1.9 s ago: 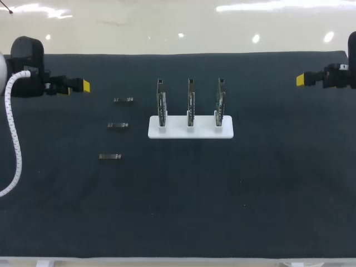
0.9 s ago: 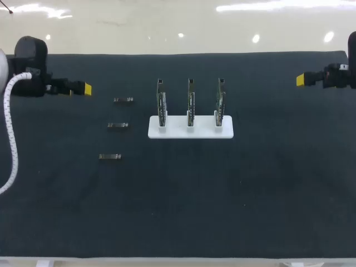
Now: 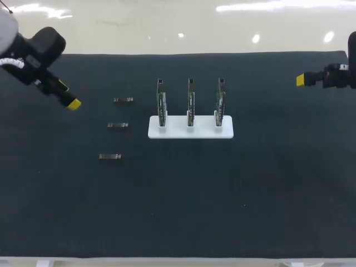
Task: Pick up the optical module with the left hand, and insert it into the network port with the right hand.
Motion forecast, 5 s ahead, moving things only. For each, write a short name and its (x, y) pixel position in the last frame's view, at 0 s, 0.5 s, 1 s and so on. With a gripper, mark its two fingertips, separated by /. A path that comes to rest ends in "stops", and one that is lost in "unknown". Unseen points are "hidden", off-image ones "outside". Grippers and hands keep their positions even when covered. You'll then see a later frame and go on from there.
robot's left gripper: (63, 90)/(79, 108) (58, 86)/(66, 107) (58, 87)/(66, 108) (58, 87)/(66, 108) (58, 87)/(66, 108) (67, 99)/(68, 123) (83, 112)/(78, 138) (90, 126)/(86, 152) (97, 135)/(93, 162) (100, 139)/(96, 165) (101, 140)/(97, 166)
robot's right gripper: (300, 84)/(324, 86) (300, 83)/(324, 85) (278, 76)/(298, 64) (249, 75)/(258, 52) (254, 81)/(250, 55) (256, 79)/(247, 56) stops

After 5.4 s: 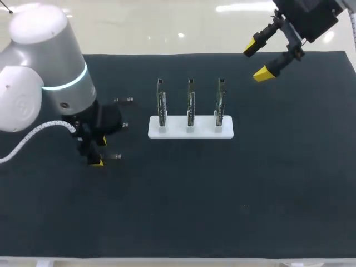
small metal optical module: (110, 157) (108, 149) (104, 131) (96, 110) (75, 86) (67, 75) (81, 71) (106, 66) (140, 64) (164, 65) (166, 62)
robot's left gripper: (103, 142)/(99, 168) (102, 151)/(100, 162) (100, 138)/(99, 149) (90, 109)/(87, 119) (67, 83)/(62, 93) (63, 80)/(58, 90) (79, 69)/(74, 80) (107, 69)/(103, 81) (140, 67)/(138, 78) (164, 68)/(163, 79) (166, 66)/(165, 76)

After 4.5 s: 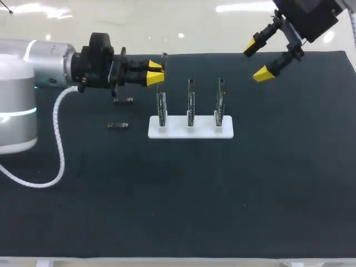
robot's right gripper: (256, 78)/(247, 55) (256, 78)/(247, 55) (256, 78)/(247, 55) (242, 72)/(233, 50) (204, 62)/(202, 40) (189, 68)/(192, 44) (176, 68)/(178, 41) (166, 63)/(167, 38) (161, 65)/(165, 39) (162, 61)/(164, 46) (163, 57)/(164, 50)

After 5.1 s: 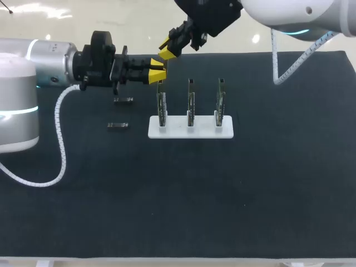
small metal optical module: (166, 62) (166, 63) (166, 64) (166, 65) (165, 65) (163, 63) (163, 62) (162, 62) (162, 62) (164, 61) (158, 62)
robot's left gripper: (166, 65)/(165, 76) (167, 63)/(165, 79) (166, 58)/(163, 85) (147, 68)/(144, 95) (116, 71)/(111, 99) (103, 67)/(96, 96) stops
robot's right gripper: (163, 56)/(163, 52) (163, 57)/(163, 53) (163, 57)/(164, 53) (164, 57)/(164, 53) (163, 57)/(163, 53) (161, 55)/(161, 51) (160, 53)/(160, 49) (160, 53)/(160, 49) (160, 53)/(160, 49) (162, 53)/(163, 50) (156, 54)/(156, 50)

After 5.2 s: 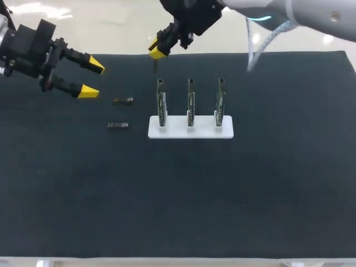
small metal optical module: (155, 63) (156, 65) (156, 67) (157, 68) (159, 70) (159, 71) (160, 72) stops
robot's right gripper: (152, 56)/(152, 52) (152, 59)/(152, 56) (152, 61)/(152, 58) (154, 61)/(154, 58) (155, 64)/(155, 60) (156, 65)/(156, 62) (157, 67)/(157, 63) (155, 68)/(155, 65) (152, 64)/(153, 53) (153, 60)/(153, 59) (154, 63)/(154, 63)

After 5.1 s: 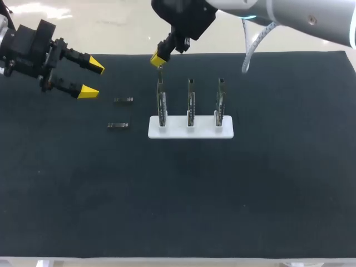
small metal optical module: (160, 75) (160, 78) (160, 82) stops
robot's right gripper: (155, 64)/(155, 64) (157, 68)/(157, 67) (157, 73)/(157, 73) (157, 76)/(157, 76) (157, 78)/(157, 77) (161, 66)/(161, 66) (192, 56)/(192, 55) (232, 57)/(232, 57) (249, 56)/(248, 55) (252, 62)/(248, 48) (253, 67)/(247, 44)

